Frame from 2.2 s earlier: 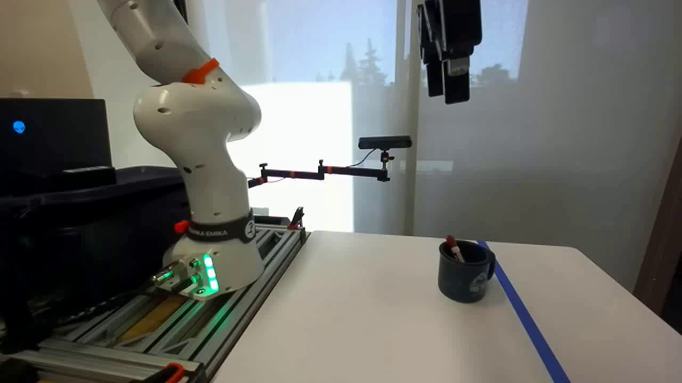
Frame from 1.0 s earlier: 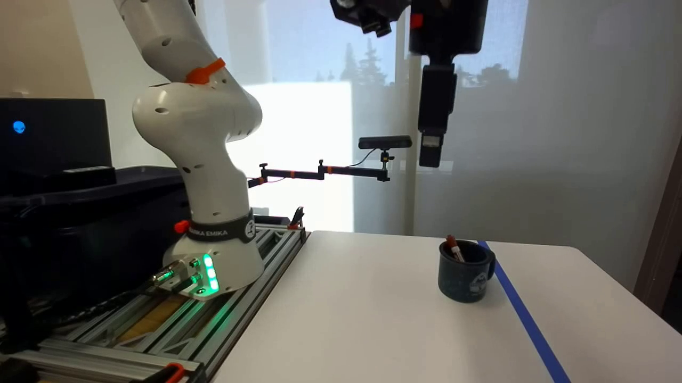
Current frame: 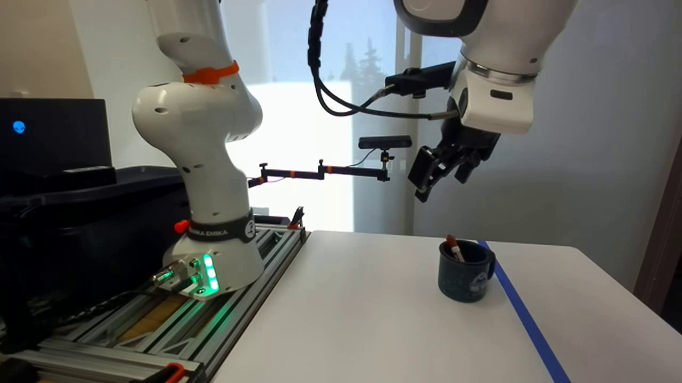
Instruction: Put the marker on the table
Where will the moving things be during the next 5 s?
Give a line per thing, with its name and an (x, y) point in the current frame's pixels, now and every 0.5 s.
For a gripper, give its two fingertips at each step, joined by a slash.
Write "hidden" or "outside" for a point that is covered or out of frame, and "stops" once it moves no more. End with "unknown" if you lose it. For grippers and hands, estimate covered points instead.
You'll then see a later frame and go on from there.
gripper: (420, 200)/(456, 183) (431, 203)/(471, 191) (437, 220)/(474, 208) (442, 230)/(476, 217) (444, 244)/(475, 233) (449, 250)/(475, 240) (453, 250)/(474, 242) (453, 252)/(470, 246) (452, 255)/(465, 250) (451, 257)/(459, 254) (457, 248)/(464, 246)

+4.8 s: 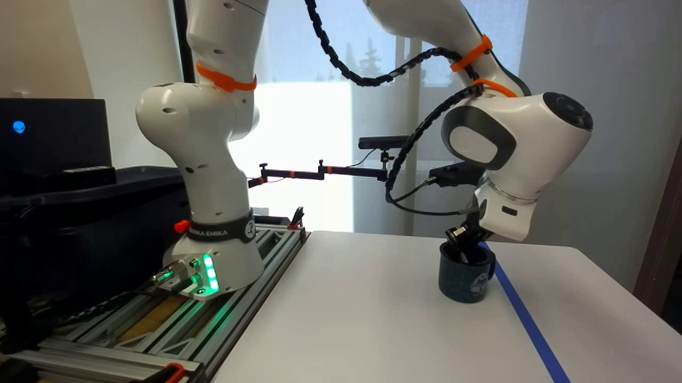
white marker with red-brown cap: (466, 261) (473, 241) (461, 251) (448, 264) (428, 299) (417, 325) (414, 331) (428, 326) (452, 314) (463, 310) (461, 311)
gripper: (454, 254)/(460, 252) (460, 231)/(466, 228) (451, 215)/(460, 213) (435, 245)/(444, 243) (414, 281)/(424, 279) (402, 304)/(411, 302) (397, 316)/(406, 313) (390, 315)/(414, 306) (383, 299)/(418, 281) (380, 271)/(403, 248) (381, 258)/(396, 231)

